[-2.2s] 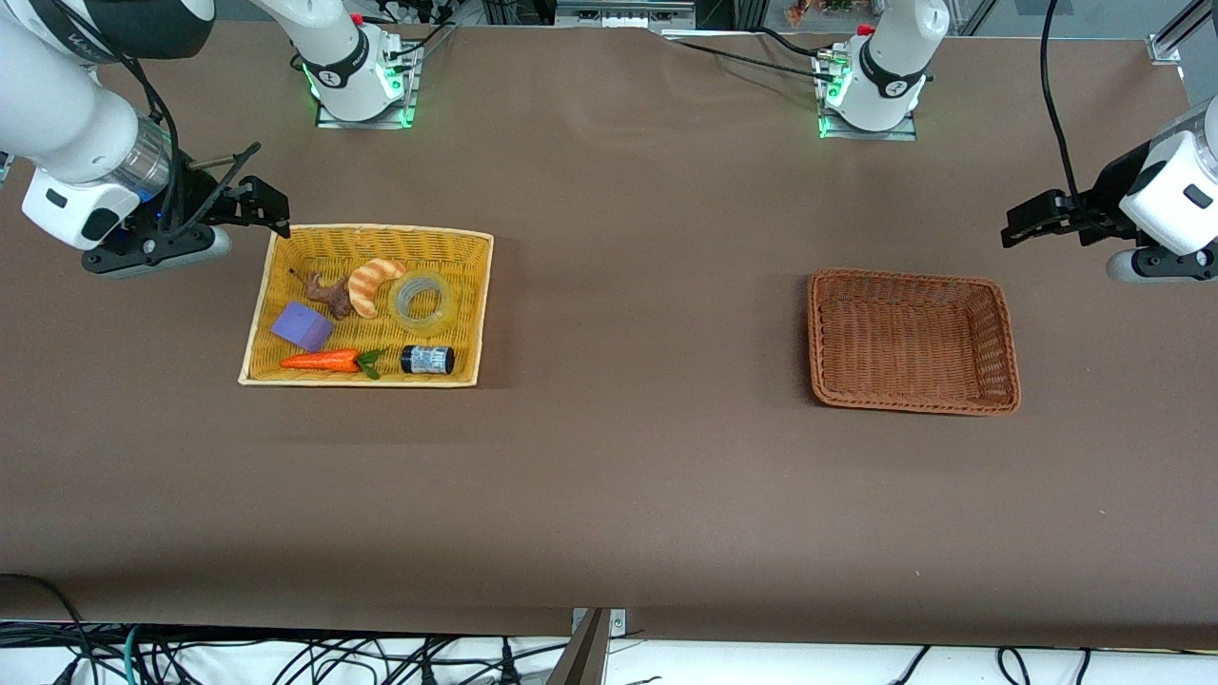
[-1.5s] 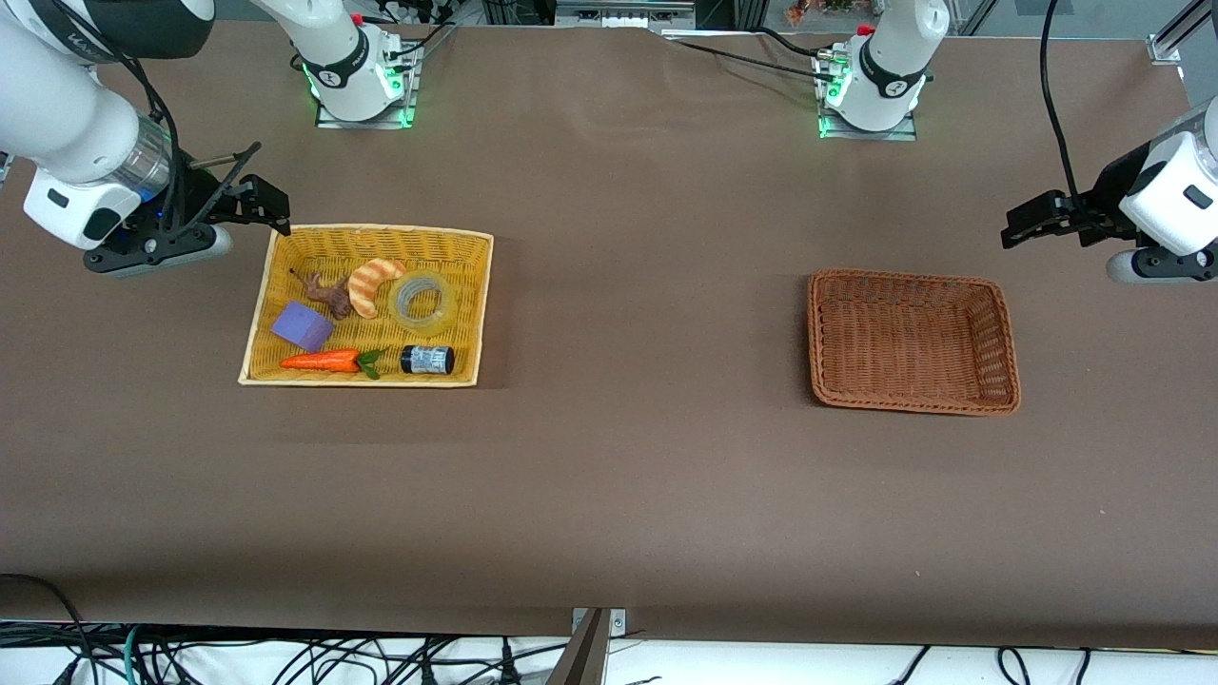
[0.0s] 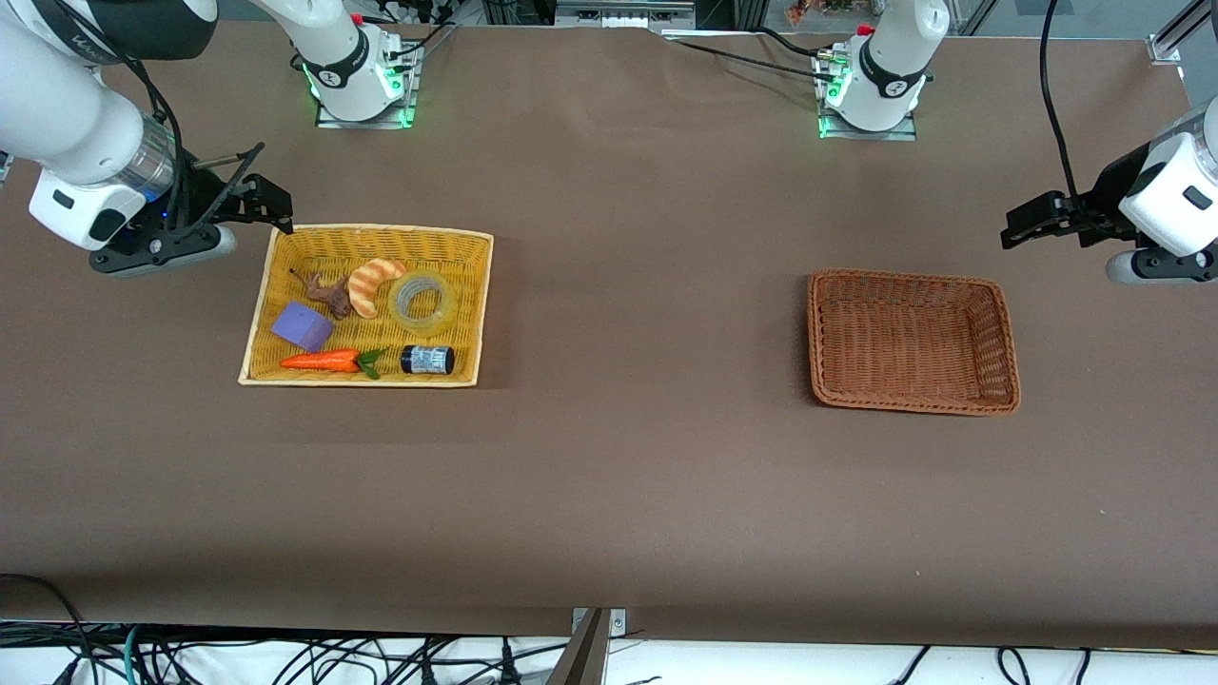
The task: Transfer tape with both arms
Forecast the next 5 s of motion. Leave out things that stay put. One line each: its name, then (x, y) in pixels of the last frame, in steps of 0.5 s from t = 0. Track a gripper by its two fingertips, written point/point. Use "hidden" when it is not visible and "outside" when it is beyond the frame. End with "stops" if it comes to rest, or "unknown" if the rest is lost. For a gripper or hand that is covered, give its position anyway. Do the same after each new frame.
yellow tape roll: (423, 303) (423, 303) (423, 303) (423, 303) (423, 303) (423, 303) (425, 305) (461, 303) (575, 299) (660, 304) (674, 312)
robot's left gripper: (1005, 241)/(1077, 239) (1005, 241)/(1077, 240) (1005, 241)/(1077, 240) (1005, 241)/(1077, 240) (998, 251)/(1068, 250) (987, 274)/(1055, 272) (969, 308)/(1032, 305) (947, 344)/(1006, 340) (913, 355)/(971, 354) (860, 360)/(916, 360) (815, 355)/(869, 353)
robot's right gripper: (219, 245)/(287, 229) (222, 246)/(290, 231) (227, 248)/(294, 232) (304, 294)/(364, 283) (357, 308)/(407, 302) (375, 303)/(417, 298) (396, 307)/(406, 306) (404, 307)/(416, 306) (545, 279)/(557, 279) (644, 293)/(654, 295) (640, 300)/(659, 305)

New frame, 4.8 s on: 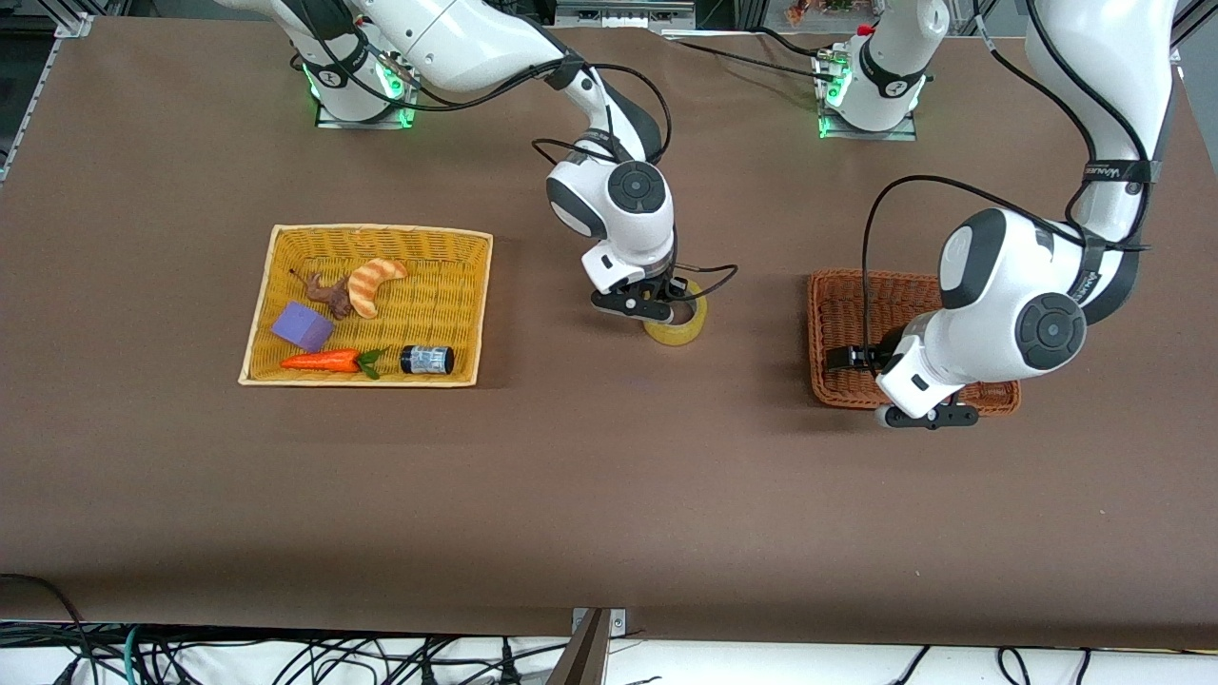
yellow tape roll: (674, 312) (674, 312) (674, 312) (675, 315) (677, 321) (679, 327) (775, 342) (867, 356) (883, 359) (874, 356) (874, 356)
robot's left gripper: (831, 362)/(885, 361) (756, 337)/(811, 334) (703, 320)/(754, 315) (682, 316)/(729, 310) (674, 312)/(713, 307) (697, 322)/(708, 321) (777, 336)/(790, 337) (894, 363)/(907, 367) (898, 368)/(910, 372) (880, 356)/(909, 366) (932, 327)/(992, 341)
robot's right gripper: (644, 300)/(654, 302) (609, 308)/(652, 318) (460, 302)/(522, 303) (288, 270)/(354, 257) (202, 269)/(269, 249) (166, 277)/(236, 263) (165, 274)/(235, 261) (166, 274)/(235, 261) (165, 274)/(235, 261) (165, 274)/(234, 261) (153, 276)/(225, 262)

